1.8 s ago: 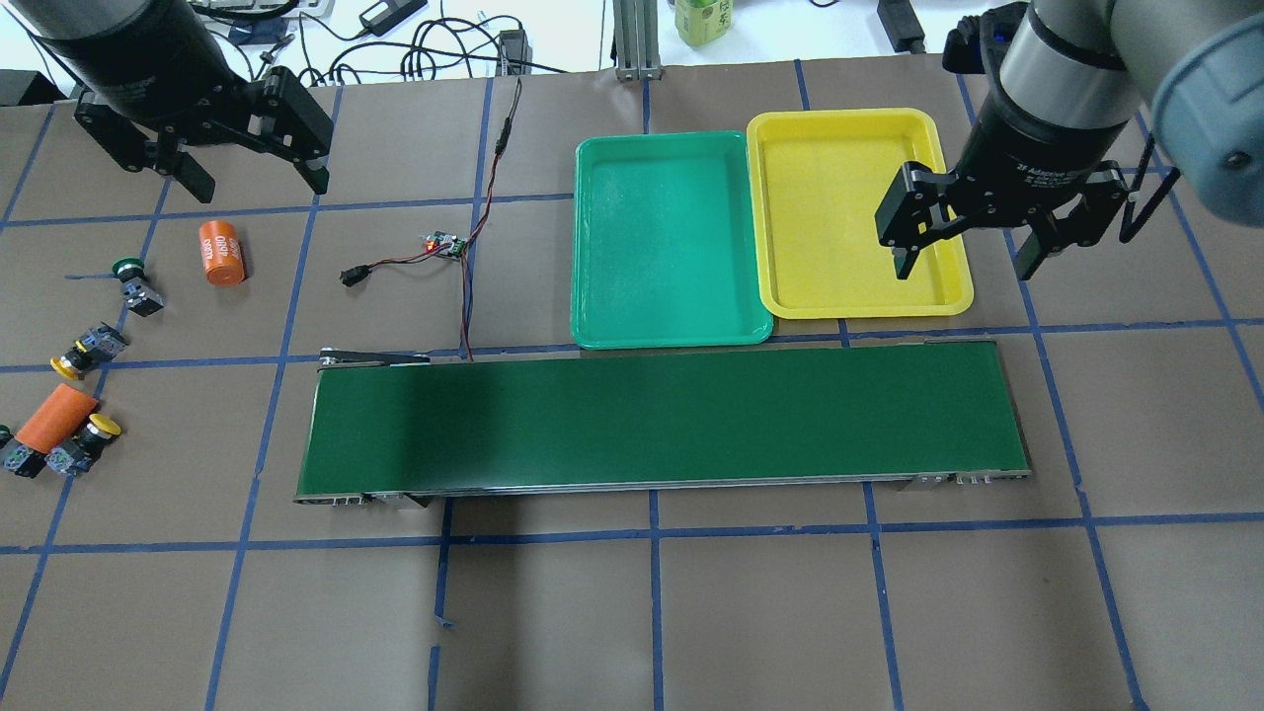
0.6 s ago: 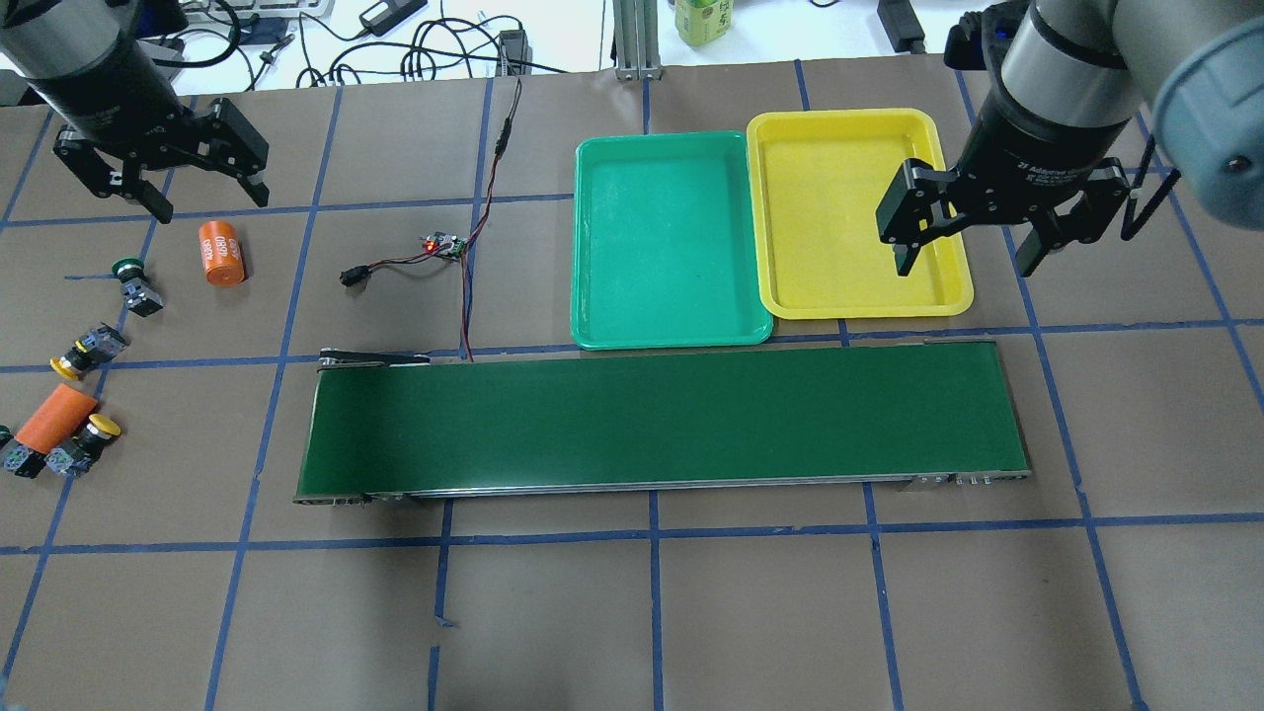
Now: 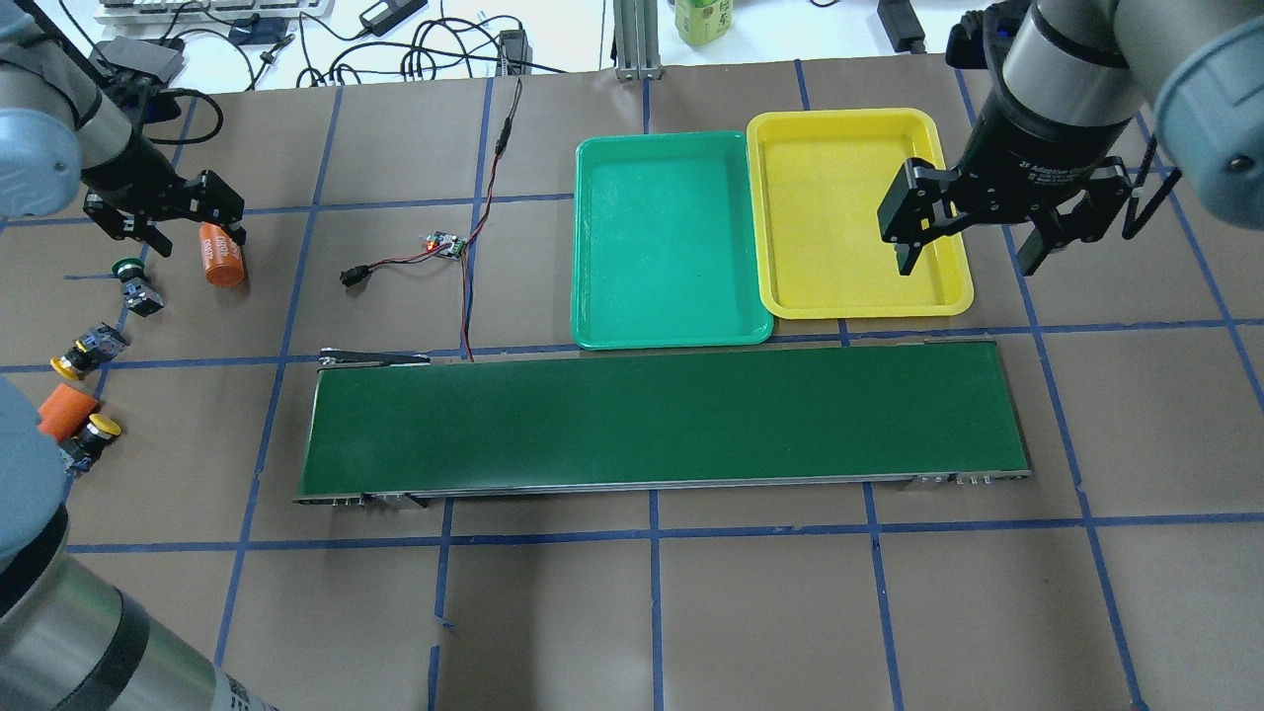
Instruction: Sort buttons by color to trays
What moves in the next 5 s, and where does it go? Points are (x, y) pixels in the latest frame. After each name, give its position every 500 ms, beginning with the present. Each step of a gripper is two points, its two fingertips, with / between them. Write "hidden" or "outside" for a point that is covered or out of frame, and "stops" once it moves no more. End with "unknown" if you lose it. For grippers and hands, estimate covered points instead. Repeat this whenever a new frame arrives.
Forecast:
orange cylinder marked 4680: (221, 253) (221, 253) (220, 257) (217, 260) (213, 260) (239, 274) (331, 338) (398, 395) (401, 415) (406, 418) (423, 417)
robot's left gripper: (173, 250)/(242, 240) (192, 266)/(254, 259) (180, 274)/(241, 266) (198, 274)/(253, 264) (207, 271)/(239, 263) (236, 290)/(271, 271) (340, 368)/(372, 338) (400, 422)/(425, 389) (383, 437)/(408, 403) (314, 413)/(366, 354) (156, 393)/(228, 349)
robot's right gripper: (907, 265)/(1018, 267) (908, 264)/(1019, 266) (908, 264)/(1019, 266) (907, 259)/(1018, 261) (906, 250)/(1017, 252) (906, 238)/(1017, 239) stops

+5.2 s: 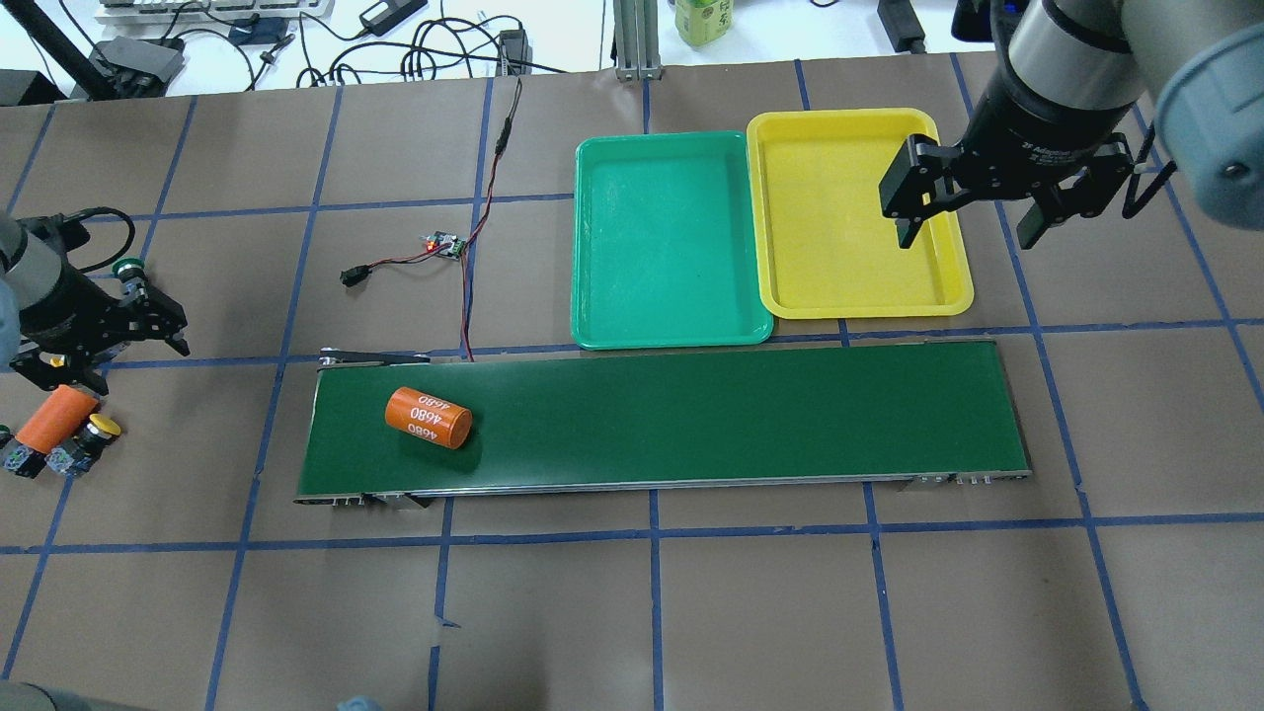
orange cylinder marked 4680: (429, 417) (439, 417) (455, 417) (471, 417) (486, 416) (498, 415) (515, 415) (529, 415) (542, 414) (557, 413) (568, 413)
green push button: (138, 288) (138, 288) (138, 288) (136, 291) (138, 293) (176, 301) (295, 348) (380, 403) (403, 409) (419, 407) (430, 409)
robot's left gripper: (109, 384)/(184, 349) (60, 304)/(129, 286) (98, 296)/(158, 279) (117, 297)/(166, 284) (131, 305)/(153, 299) (179, 298)/(203, 289) (297, 360)/(324, 351) (376, 412)/(403, 407) (352, 403)/(408, 392) (178, 355)/(254, 341) (35, 309)/(101, 319)

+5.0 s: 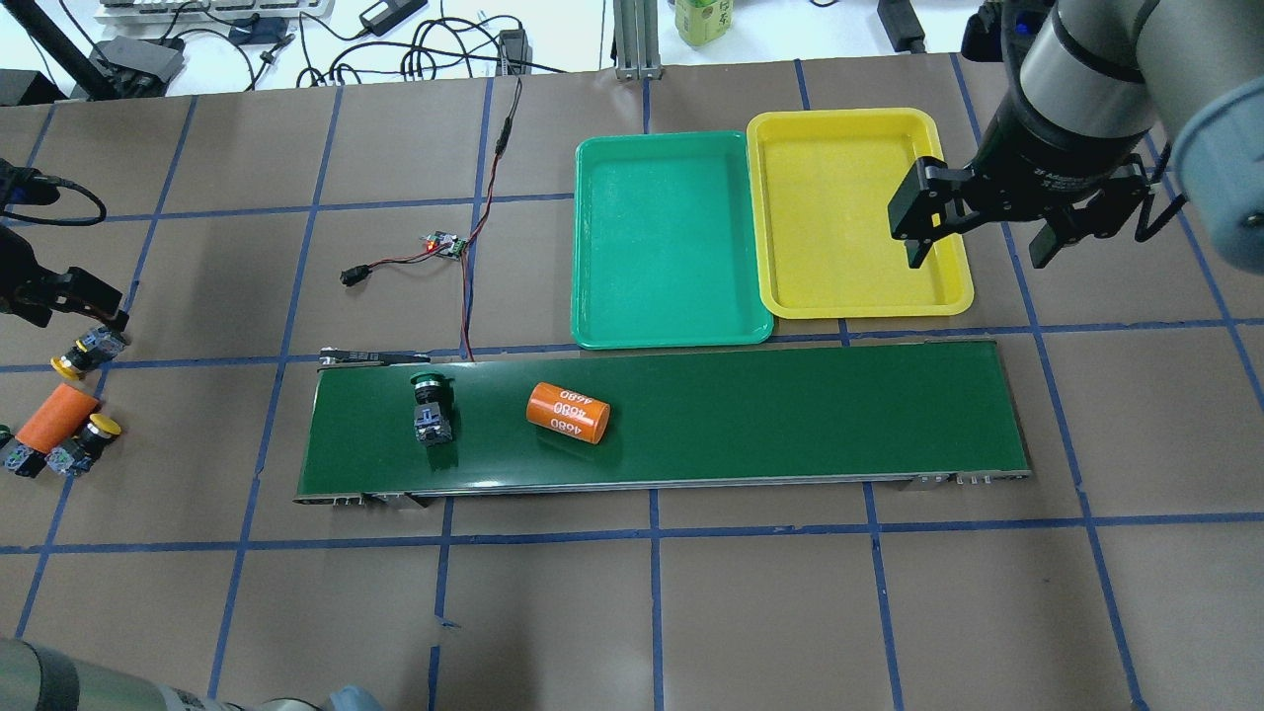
orange cylinder marked 4680: (569, 413) (587, 412) (602, 411) (617, 411) (630, 411) (646, 410) (662, 409) (677, 409) (691, 409) (704, 409) (718, 407)
green push button: (431, 409) (451, 407) (465, 407) (479, 407) (491, 407) (508, 406) (523, 405) (537, 405) (551, 404) (564, 403) (578, 403)
yellow push button: (89, 352) (88, 352) (86, 353) (80, 349) (112, 329) (283, 348) (378, 386) (396, 393) (411, 394) (424, 392) (438, 391)
robot's left gripper: (34, 307)/(98, 319) (61, 311)/(110, 334) (87, 336)/(127, 358) (70, 353)/(88, 362) (124, 330)/(145, 334) (304, 354)/(330, 353) (376, 393)/(402, 391) (351, 395)/(417, 390) (235, 361)/(312, 349) (59, 383)/(127, 386) outside/(42, 430)
robot's right gripper: (916, 258)/(1029, 260) (915, 260)/(1028, 262) (915, 260)/(1027, 262) (917, 254)/(1030, 255) (912, 251)/(1023, 252) (903, 255)/(1010, 256) (903, 260)/(1009, 262) (905, 271)/(1011, 273) (907, 273)/(1012, 276) (906, 281)/(1011, 284) (905, 283)/(1010, 286)

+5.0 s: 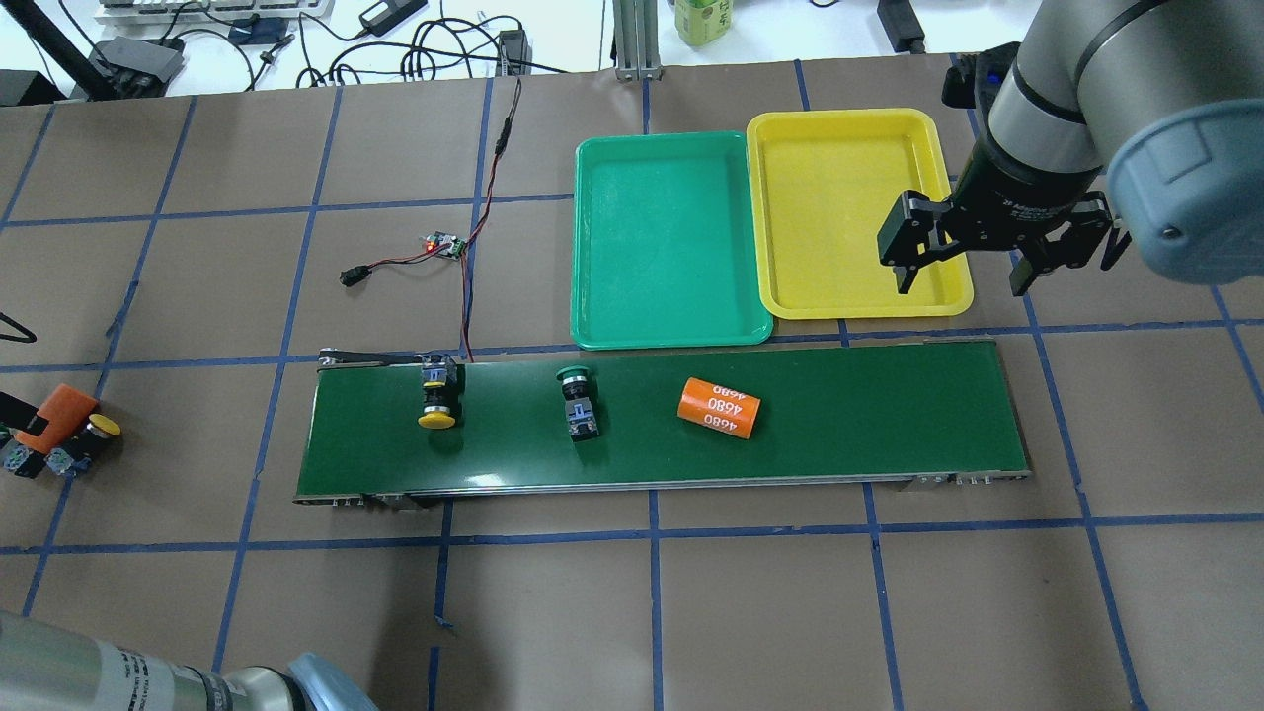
orange cylinder marked 4680: (719, 407) (737, 407) (751, 407) (765, 407) (779, 406) (794, 406) (808, 405) (829, 405) (848, 405) (863, 403) (880, 402)
green push button: (579, 403) (595, 401) (609, 401) (623, 401) (637, 400) (651, 400) (665, 399) (686, 399) (703, 399) (718, 399) (726, 392)
yellow push button: (438, 391) (454, 391) (469, 391) (481, 390) (495, 389) (508, 389) (521, 389) (541, 389) (559, 387) (572, 387) (588, 387)
plain orange cylinder: (57, 417) (47, 410) (36, 392) (93, 365) (181, 368) (275, 387) (369, 406) (409, 419) (427, 423) (440, 421) (457, 421)
robot's left gripper: outside/(44, 431) (14, 417)/(61, 436) (21, 411)/(50, 424) (75, 375)/(107, 384) (222, 377)/(258, 382) (339, 402)/(367, 424) (375, 405)/(385, 441) (380, 388)/(392, 451) (300, 358)/(324, 423) (134, 405)/(178, 446) (40, 414)/(94, 436)
robot's right gripper: (905, 282)/(1009, 285) (902, 274)/(1005, 278) (901, 276)/(1004, 280) (887, 296)/(987, 300) (862, 307)/(957, 314) (817, 303)/(911, 309) (750, 323)/(839, 330) (686, 361)/(768, 370) (679, 389)/(759, 396) (688, 413)/(763, 420) (711, 414)/(742, 417)

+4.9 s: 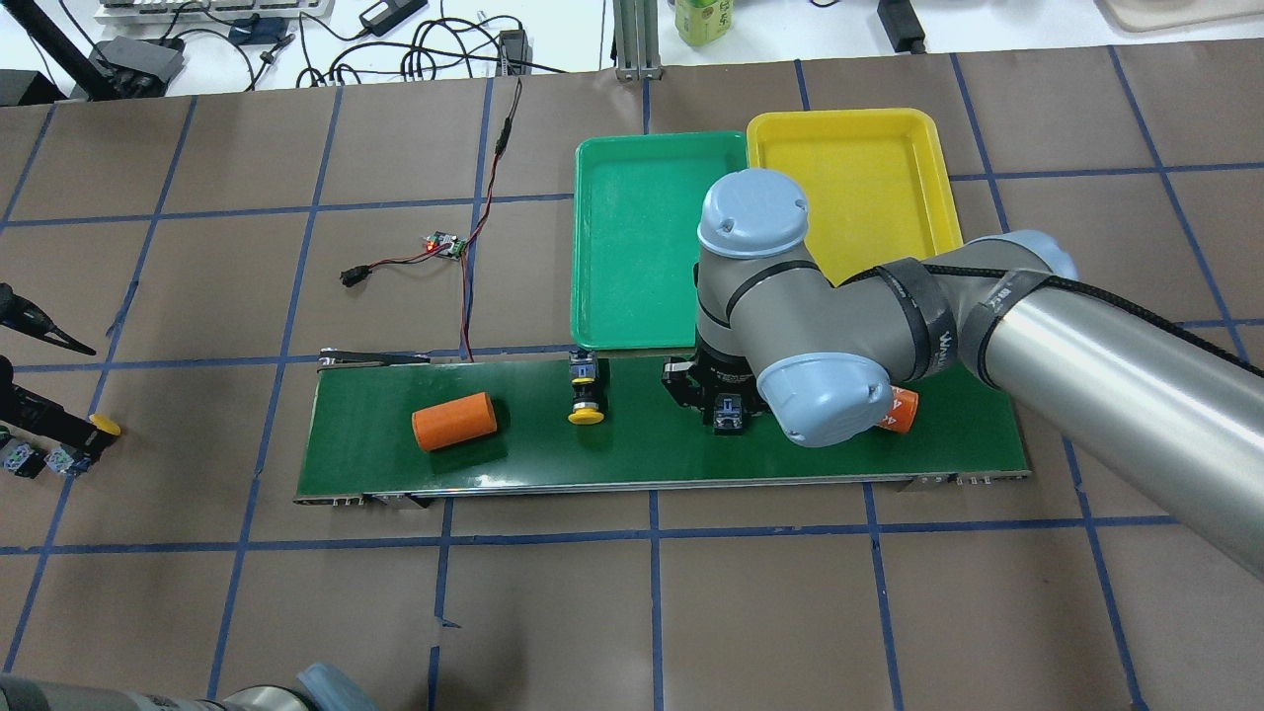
orange cylinder marked 4680: (877, 403) (893, 401) (907, 401) (921, 400) (938, 398) (957, 398) (976, 397) (992, 397) (1012, 398) (1050, 416) (1071, 437)
green push button: (727, 399) (728, 354) (745, 248) (747, 215) (741, 217) (732, 227) (725, 235) stops
yellow push button: (585, 387) (601, 387) (616, 385) (630, 385) (645, 385) (662, 384) (679, 383) (695, 381) (711, 381) (726, 381) (741, 379)
plain orange cylinder: (454, 421) (469, 420) (486, 419) (499, 419) (515, 418) (532, 417) (549, 417) (567, 417) (581, 416) (597, 415) (614, 414)
yellow push button: (83, 444) (83, 445) (86, 448) (79, 447) (158, 441) (286, 433) (400, 426) (421, 423) (435, 422) (449, 421) (466, 421)
robot's left gripper: (54, 417)/(107, 442) (43, 422)/(91, 445) (72, 439)/(112, 462) (78, 448)/(99, 459) (127, 413)/(153, 420) (311, 408)/(343, 403) (390, 435)/(424, 427) (343, 408)/(418, 390) (165, 403)/(247, 388) outside/(67, 413) outside/(27, 411)
robot's right gripper: (707, 415)/(747, 419) (709, 366)/(738, 369) (728, 255)/(755, 259) (744, 218)/(769, 220) (714, 236)/(737, 239) (708, 239)/(735, 242) (708, 212)/(772, 220) (743, 206)/(822, 217) (756, 258)/(843, 270) (731, 325)/(813, 337) (721, 345)/(798, 356)

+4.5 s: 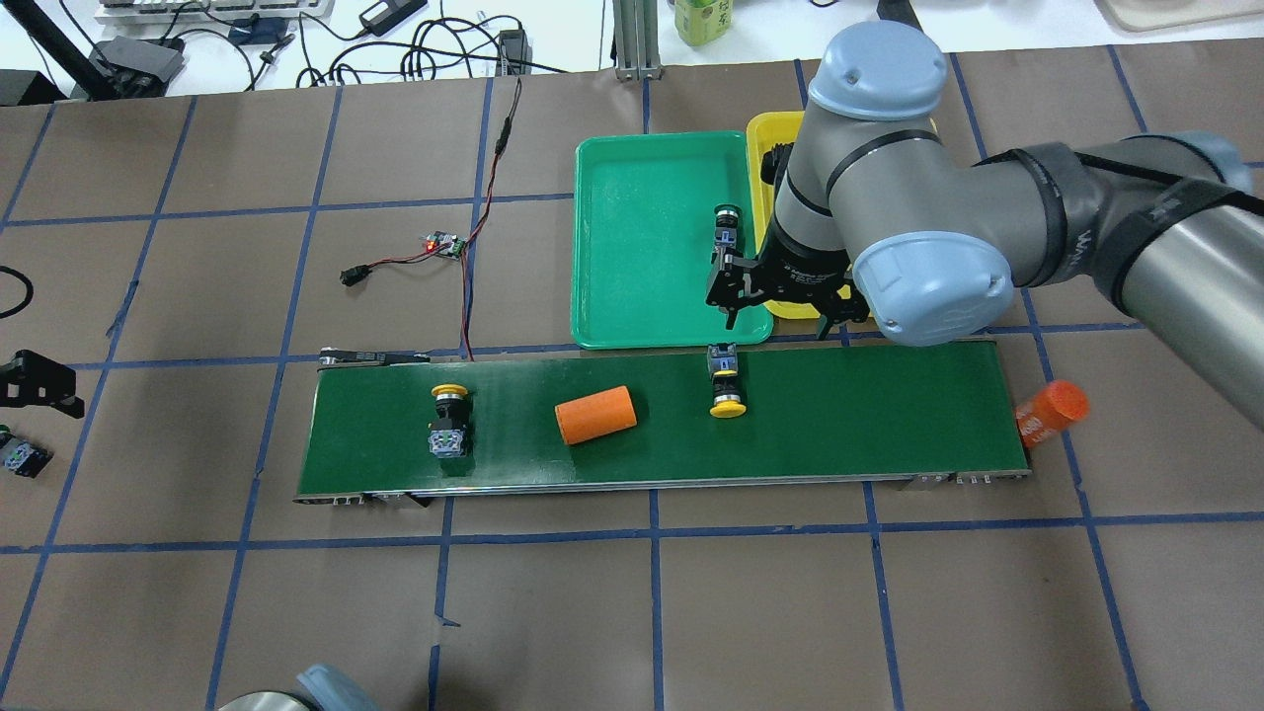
orange cylinder marked 4680: (1049, 415) (1070, 436) (1091, 457) (1102, 468) stops
yellow push button: (725, 381) (741, 379) (756, 376) (783, 333) (842, 245) (882, 216) (877, 229) stops
plain orange cylinder: (596, 415) (613, 414) (629, 413) (646, 413) (661, 412) (676, 411) (690, 411) (707, 410) (721, 406) (735, 404) (750, 404)
yellow push button: (448, 421) (465, 421) (481, 421) (498, 421) (513, 420) (528, 419) (542, 419) (559, 418) (573, 417) (587, 416) (601, 416)
green push button: (14, 452) (14, 452) (14, 452) (11, 452) (7, 445) (47, 419) (143, 394) (346, 380) (400, 397) (432, 404) (451, 405)
robot's left gripper: outside/(72, 412) outside/(28, 410) outside/(29, 439) outside/(36, 445) (0, 464)/(28, 443) (22, 443)/(53, 423) (180, 391)/(215, 378) (351, 388)/(386, 383) (398, 407)/(432, 404) (403, 407)/(458, 408) (344, 324)/(432, 326)
robot's right gripper: (733, 324)/(815, 335) (721, 344)/(798, 355) (733, 362)/(790, 370) (756, 339)/(784, 343) (835, 222)/(863, 226) (882, 189)/(907, 191) (863, 198)/(919, 203) (886, 188)/(971, 196) (897, 223)/(1003, 230) (893, 269)/(1000, 275) (885, 306)/(990, 312)

